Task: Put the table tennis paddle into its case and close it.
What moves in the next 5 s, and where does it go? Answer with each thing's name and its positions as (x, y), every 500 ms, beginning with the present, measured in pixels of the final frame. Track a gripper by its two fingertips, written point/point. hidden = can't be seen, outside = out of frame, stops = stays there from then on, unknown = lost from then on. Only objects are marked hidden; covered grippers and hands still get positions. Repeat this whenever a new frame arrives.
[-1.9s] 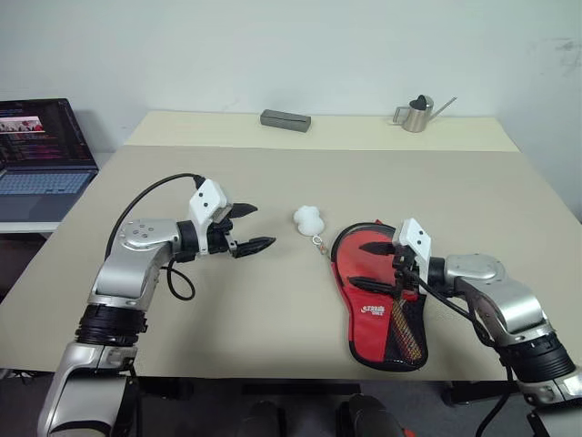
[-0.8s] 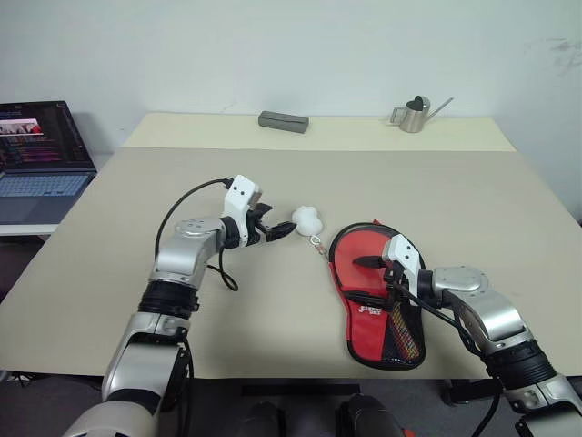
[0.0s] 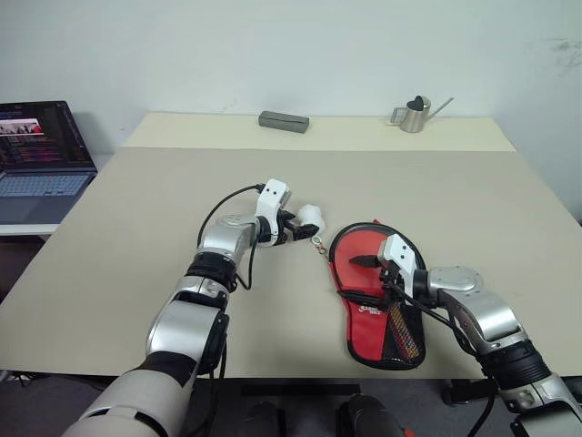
white plush zipper charm: (310, 220) (315, 222) (319, 221) (324, 217) (329, 213) (332, 208) (336, 208) (355, 198) hidden hidden hidden
left gripper: (296, 216)/(319, 228) (309, 222)/(323, 229) (316, 223)/(325, 227) (322, 220)/(328, 224) (326, 216)/(332, 219) (330, 212)/(335, 215) (334, 210)/(338, 214) (350, 204)/(356, 208) (361, 200)/(365, 205) (371, 199)/(375, 204) (382, 200)/(385, 205)
right gripper: (348, 260)/(336, 292) (353, 258)/(341, 290) (364, 252)/(349, 280) (364, 250)/(348, 277) (359, 250)/(342, 278) (360, 252)/(344, 280) (365, 256)/(347, 283) (372, 262)/(353, 290) (367, 267)/(348, 296) (365, 271)/(345, 299) (365, 273)/(343, 301)

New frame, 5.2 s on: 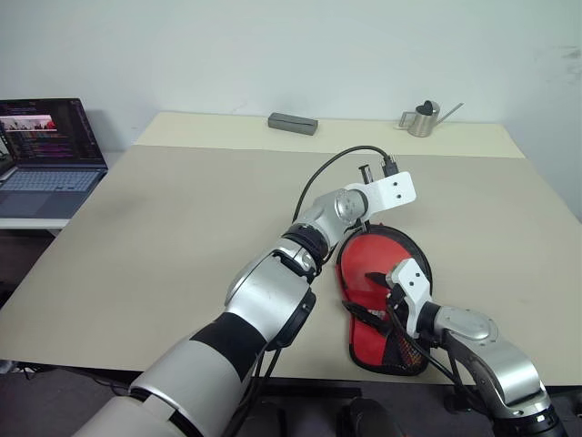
white plush zipper charm: hidden hidden hidden (375, 211) (384, 212) (383, 212) (385, 213) stops
left gripper: (386, 201)/(389, 206) (391, 198)/(397, 214) (406, 197)/(427, 231) (387, 159)/(398, 198) (319, 182)/(330, 218) (333, 205)/(344, 240) (356, 231)/(369, 267) (375, 256)/(391, 293) (377, 256)/(395, 290) stops
right gripper: (365, 274)/(342, 301) (364, 274)/(341, 301) (356, 272)/(336, 300) (356, 270)/(335, 298) (386, 272)/(369, 304) (437, 231)/(421, 263) (451, 224)/(430, 255) (461, 223)/(441, 258) (437, 185)/(415, 214) (425, 176)/(401, 199) (408, 187)/(392, 203)

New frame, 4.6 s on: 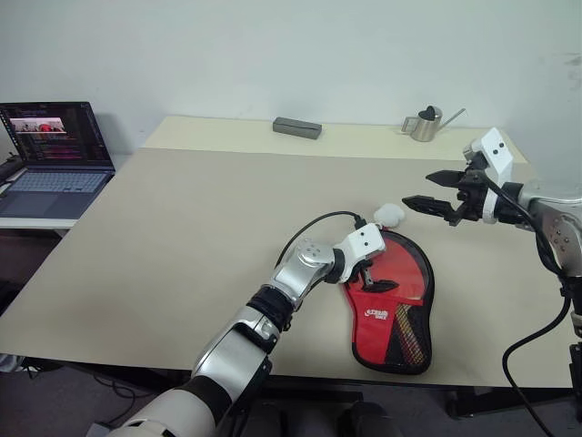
white plush zipper charm: (389, 215) (386, 217) (383, 219) (380, 220) (377, 222) (379, 221) stops
right gripper: (425, 177)/(401, 199) (404, 190)/(389, 204) (383, 203)/(378, 208) (375, 211)/(372, 215) (375, 214)/(370, 218) (380, 213)/(376, 217) (390, 211)/(387, 214) (384, 211)/(380, 214) (378, 210)/(374, 213) (370, 212)/(366, 216) (370, 217)/(365, 221)

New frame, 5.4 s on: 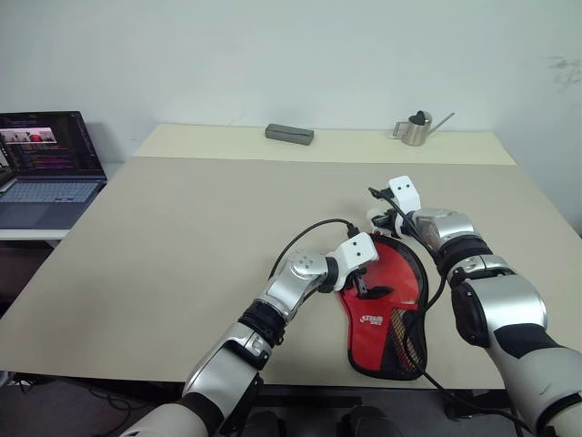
white plush zipper charm: (381, 220) (399, 220) (417, 224) (440, 253) (462, 282) (488, 312) (477, 347) (484, 388) (459, 412) (446, 411) (435, 415)
red and black paddle case: (384, 304) (385, 305) (386, 306) (391, 308) (395, 311) (399, 314) (399, 317) stops
left gripper: (377, 257)/(394, 290) (379, 257)/(396, 291) (381, 258)/(398, 292) (384, 261)/(401, 294) (387, 263)/(405, 297) (391, 267)/(408, 300) (393, 269)/(410, 302) (397, 272)/(414, 307) (394, 274)/(411, 309) (393, 274)/(410, 309) (383, 261)/(398, 297)
right gripper: (375, 217)/(371, 220) (392, 217)/(389, 220) (411, 221)/(407, 224) (434, 250)/(430, 253) (457, 279)/(452, 282) (480, 309)/(476, 312) (474, 336)/(467, 350) (486, 380)/(480, 398) (464, 399)/(457, 422) (446, 394)/(441, 420) (440, 351)/(437, 378)

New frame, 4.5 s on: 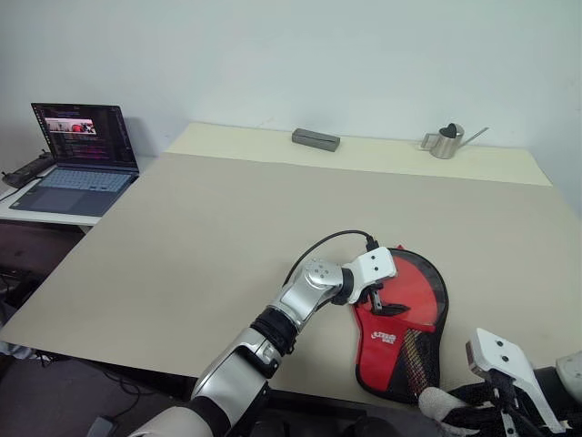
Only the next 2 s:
white plush zipper charm: (446, 411) (435, 415) (424, 420) stops
left gripper: (393, 274)/(410, 309) (383, 261)/(398, 297) (373, 247)/(386, 286) (343, 226)/(357, 266) (315, 225)/(334, 263)
right gripper: (446, 394)/(441, 420) (440, 351)/(437, 378) (435, 307)/(433, 336) (435, 266)/(433, 293) (454, 229)/(447, 248)

